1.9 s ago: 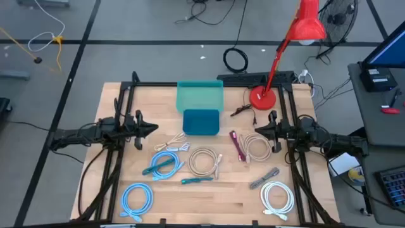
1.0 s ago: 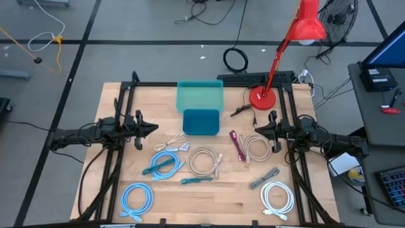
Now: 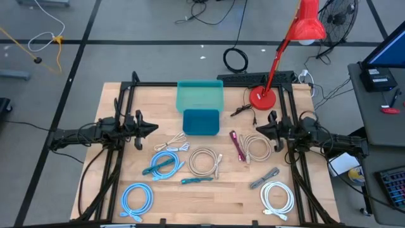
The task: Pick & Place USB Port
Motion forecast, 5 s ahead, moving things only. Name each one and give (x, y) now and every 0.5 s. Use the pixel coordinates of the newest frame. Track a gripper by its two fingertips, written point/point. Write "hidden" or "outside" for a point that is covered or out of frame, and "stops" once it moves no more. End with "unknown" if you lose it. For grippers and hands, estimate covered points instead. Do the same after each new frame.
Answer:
robot's left gripper: (159, 127)/(159, 128) (159, 127)/(159, 128) (159, 127)/(159, 128) (148, 114)/(148, 115) (120, 95)/(119, 95) (133, 93)/(132, 94) (164, 97)/(163, 101) (169, 99)/(167, 105) (172, 106)/(170, 112) stops
robot's right gripper: (256, 129)/(256, 129) (263, 114)/(263, 114) (263, 114)/(263, 114) (266, 107)/(266, 107) (271, 102)/(267, 102) (242, 118)/(237, 116) (236, 131)/(234, 128) (259, 136)/(263, 131) (263, 143)/(267, 138) (263, 143)/(267, 139) (269, 146)/(269, 145)

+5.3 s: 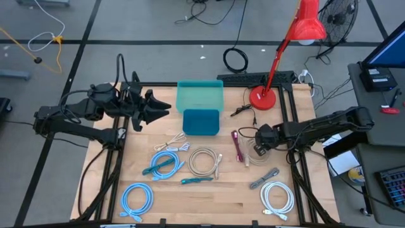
beige coiled cable: (256, 151) (237, 129) (212, 109) (196, 95) (195, 92) (192, 92) (194, 95) (196, 96) stops
robot's left gripper: (172, 106)/(170, 112) (172, 104)/(170, 111) (172, 108)/(170, 113) (171, 115)/(168, 120) (169, 126)/(165, 132) (165, 143)/(160, 149) (162, 150)/(156, 157) stops
robot's right gripper: (266, 144)/(266, 144) (246, 121)/(246, 121) (220, 102)/(220, 102) (204, 84)/(204, 84) (204, 89)/(204, 89) (202, 89)/(202, 89) (205, 93)/(205, 93) (207, 94)/(207, 94) (205, 96)/(206, 96) (203, 93)/(204, 93) (201, 94)/(203, 94)

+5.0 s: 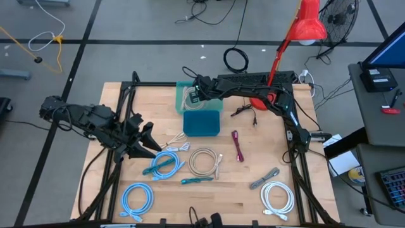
robot's left gripper: (162, 151)/(156, 158) (161, 153)/(154, 160) (161, 150)/(154, 157) (163, 146)/(157, 153) (166, 140)/(160, 147) (167, 137)/(168, 143) (172, 148)/(174, 155) (177, 146)/(178, 153) (181, 144)/(182, 151) (177, 145)/(179, 152) (177, 144)/(179, 149)
robot's right gripper: (201, 94)/(203, 94) (195, 97)/(200, 96) (170, 89)/(173, 88) (169, 110)/(166, 109) (218, 128)/(221, 124) (246, 143)/(252, 139) (244, 157)/(249, 152) (236, 162)/(241, 157) (234, 164)/(239, 159) stops

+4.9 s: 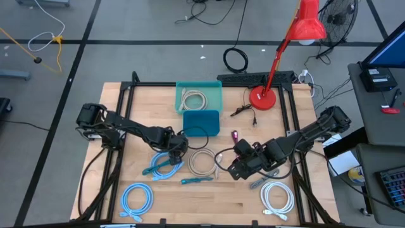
robot's left gripper: (177, 144)/(179, 151) (178, 147)/(179, 148) (186, 142)/(186, 143) (196, 121)/(196, 122) (200, 130)/(200, 130) (202, 128)/(203, 131) (194, 123)/(195, 127) (169, 136)/(171, 140) (158, 145)/(160, 149) (165, 143)/(167, 147) (167, 140)/(171, 147)

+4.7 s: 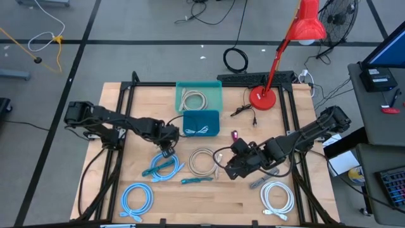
cream cable bundle: (170, 142) (171, 142) (171, 143) (182, 131) (193, 118) (200, 121) (202, 117) (202, 118) (202, 121) stops
robot's left gripper: (166, 141)/(168, 145) (166, 138)/(171, 147) (167, 143)/(168, 145) (160, 137)/(160, 137) (190, 115)/(190, 116) (197, 124)/(197, 124) (202, 116)/(202, 116) (202, 117)/(202, 118) (195, 110)/(196, 116) (193, 116)/(194, 123) (188, 141)/(189, 150)

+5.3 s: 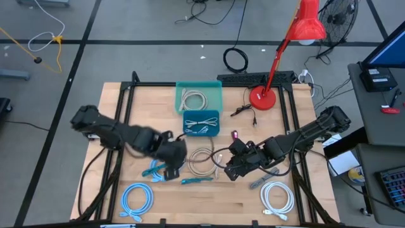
teal cable bundle: (158, 168) hidden (158, 168) (159, 163) (171, 144) (192, 115) (201, 119) (202, 121) stops
robot's left gripper: (178, 154)/(180, 163) (158, 164)/(160, 172) (156, 165)/(159, 173) (158, 164)/(159, 165) (175, 144)/(176, 145) (195, 112)/(195, 112) (203, 123)/(203, 123) (205, 116)/(205, 121) (196, 117)/(196, 123) (193, 119)/(194, 125) (184, 147)/(185, 154)

